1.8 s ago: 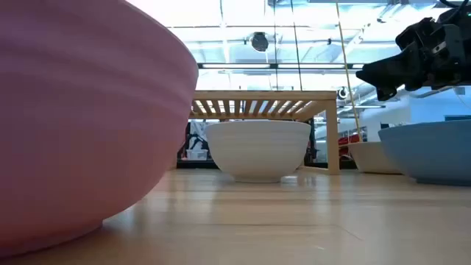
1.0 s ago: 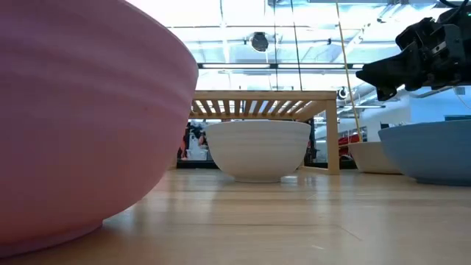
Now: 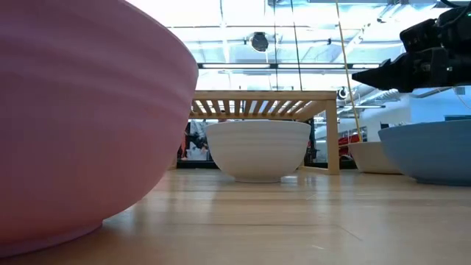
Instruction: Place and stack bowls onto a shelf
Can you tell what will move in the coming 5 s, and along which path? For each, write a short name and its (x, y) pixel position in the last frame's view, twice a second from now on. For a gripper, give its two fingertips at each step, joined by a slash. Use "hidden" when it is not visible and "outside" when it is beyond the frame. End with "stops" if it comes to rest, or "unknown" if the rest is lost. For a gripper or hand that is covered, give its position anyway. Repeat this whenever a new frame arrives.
robot's left gripper: (93, 55)/(82, 48) (112, 22)/(104, 16) (112, 14)/(104, 7) (112, 16)/(105, 9) stops
robot's right gripper: (359, 83)/(355, 84) (359, 81)/(355, 84) (359, 69)/(356, 75) (360, 36)/(360, 40) (346, 24)/(347, 27) (363, 50)/(366, 53) (386, 63)/(386, 67) (389, 107)/(389, 110) (386, 128)/(386, 128) (386, 127)/(386, 129) (396, 135)/(395, 137)

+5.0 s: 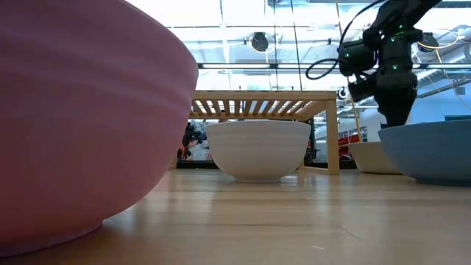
beige bowl: (384, 158) (385, 158) (382, 146) (369, 110) (335, 65) (290, 73) (280, 78) stops
robot's left gripper: (113, 19)/(105, 11) (113, 19)/(105, 10) (113, 19)/(105, 11) (113, 19)/(105, 11) (113, 19)/(105, 11) (113, 19)/(105, 11) (112, 19)/(105, 10) (110, 7)/outside outside outside (50, 55)/(50, 49)
robot's right gripper: (396, 135)/(395, 137) (395, 146)/(394, 146) (395, 147)/(394, 147) (371, 91)/(371, 91) (329, 47)/(329, 47) (295, 66)/(295, 66) (293, 71)/(292, 71) (291, 67)/(288, 68) (281, 20)/(278, 22) outside outside

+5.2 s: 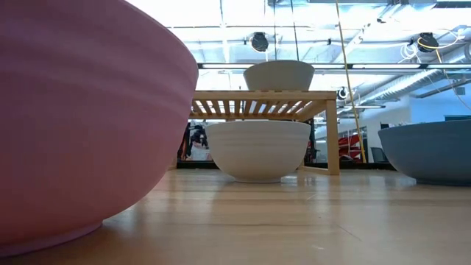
white ribbed bowl: hidden hidden hidden hidden hidden hidden hidden hidden hidden (150, 16) (167, 36)
robot's left gripper: (51, 61)/(51, 56) (59, 77)/(56, 72) (85, 94)/(77, 92) (81, 110)/(72, 108) (80, 113)/(70, 110) (74, 126)/(63, 124) (78, 134)/(67, 133) (68, 149)/(60, 149) (72, 110)/(71, 110) (126, 23)/(126, 23) (175, 34)/(175, 34)

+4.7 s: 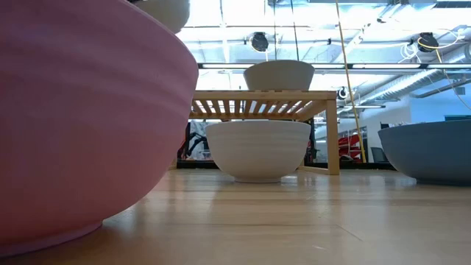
white ribbed bowl: (150, 16) (178, 49) (190, 69) (192, 78) (197, 79) (188, 77) (190, 77) (193, 78) stops
blue bowl: (447, 152) (447, 152) (447, 152) (447, 152) (447, 152) (447, 152) (447, 152) (447, 152) (447, 152) (446, 147) (446, 139)
robot's left gripper: (145, 18)/(145, 17) (184, 48)/(184, 48) (188, 78)/(188, 78) (188, 81)/(189, 80) (190, 77)/(191, 76) (185, 61)/(186, 60) (161, 4)/(162, 2) outside outside stops
robot's right gripper: outside outside outside outside outside outside outside (388, 18)/(385, 24) (417, 81)/(412, 86) (426, 121)/(421, 125) (414, 136)/(410, 138)

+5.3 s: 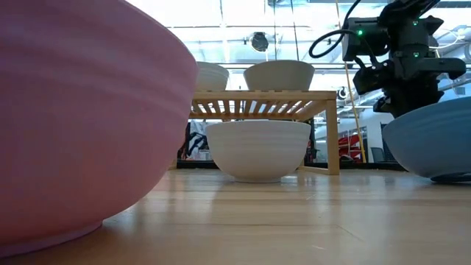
blue bowl: (450, 138) (452, 149) (450, 151) (441, 148) (391, 95) (331, 29) (269, 13) (247, 13) (235, 14) (223, 15) (221, 15)
robot's right gripper: (414, 136)/(410, 137) (410, 133)/(404, 137) (411, 136)/(404, 139) (414, 148)/(413, 148) (382, 78)/(382, 78) (325, 26)/(325, 26) (268, 17)/(268, 17) (240, 4)/(240, 4) (228, 15)/(228, 15) (232, 20)/(232, 20) (232, 20)/(232, 20)

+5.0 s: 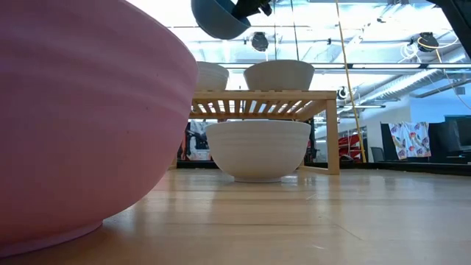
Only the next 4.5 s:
blue bowl: (221, 15) (239, 24) (258, 21) (274, 24) (285, 33) (279, 40) (268, 34) (258, 28) (251, 28) (247, 32)
robot's right gripper: (232, 20)/(232, 20) (244, 23)/(244, 23) (251, 19)/(251, 19) (265, 27)/(265, 27) (284, 37)/(284, 37) (283, 38)/(283, 38) (273, 30)/(273, 30) (265, 22)/(265, 22) (259, 29)/(259, 29) (252, 29)/(252, 29)

